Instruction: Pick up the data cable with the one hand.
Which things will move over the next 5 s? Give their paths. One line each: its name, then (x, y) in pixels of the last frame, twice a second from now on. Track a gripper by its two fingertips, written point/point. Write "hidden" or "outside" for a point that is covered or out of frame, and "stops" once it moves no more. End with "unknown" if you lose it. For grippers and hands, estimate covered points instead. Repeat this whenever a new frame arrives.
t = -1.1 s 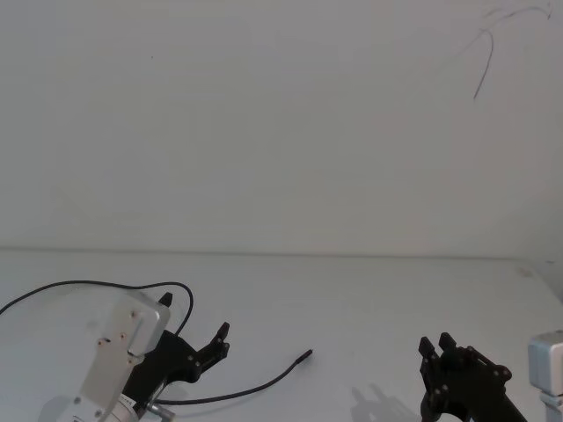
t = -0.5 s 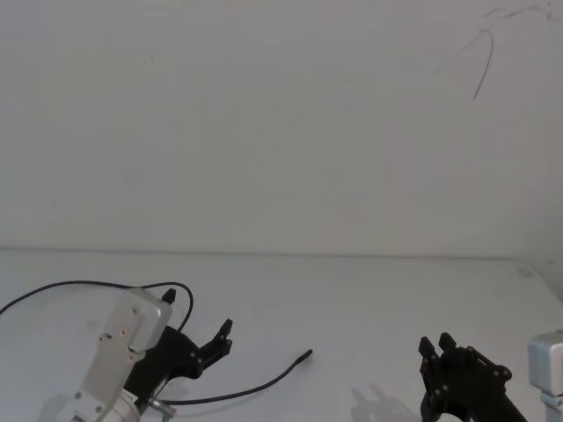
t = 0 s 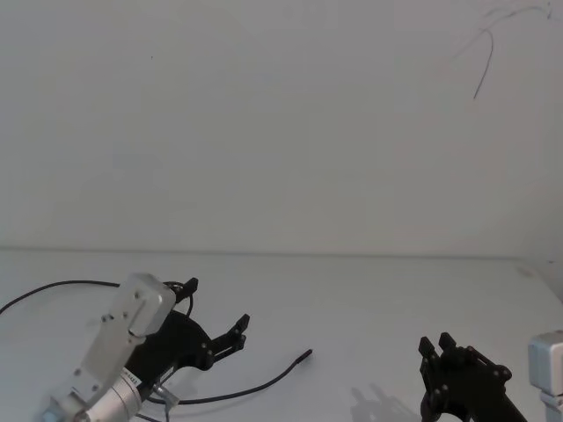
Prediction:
black data cable: (162, 338) (162, 338) (162, 338) (162, 338) (162, 338) (160, 337) (154, 333) (153, 330) (152, 326) stops
left gripper: (195, 280)/(247, 316) (207, 304)/(250, 347) (219, 328)/(252, 378) (230, 352)/(255, 410) (235, 347)/(257, 408) (233, 350)/(251, 395) (234, 360)/(243, 381) (232, 363)/(236, 372) (215, 351)/(218, 360) (197, 339)/(200, 348) (190, 340)/(193, 348)

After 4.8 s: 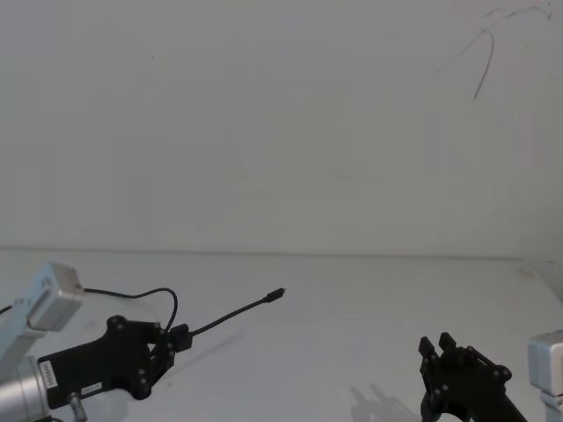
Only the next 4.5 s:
black data cable: (150, 320) (156, 332) (163, 343) (168, 351) stops
black test pen: (433, 397) (431, 393) (429, 390) (417, 374) (392, 344) (376, 328) (370, 324) (364, 332) stops
left gripper: (186, 332)/(189, 340) (196, 351)/(198, 359) (205, 370)/(207, 377) (213, 382)/(215, 389) (216, 384)/(217, 391) stops
right gripper: (424, 338)/(444, 334) (423, 335)/(443, 331) (421, 332)/(442, 329) (412, 316)/(432, 313) (391, 288)/(410, 285) (378, 271)/(397, 269) (374, 267)/(391, 264) (367, 274)/(386, 271) stops

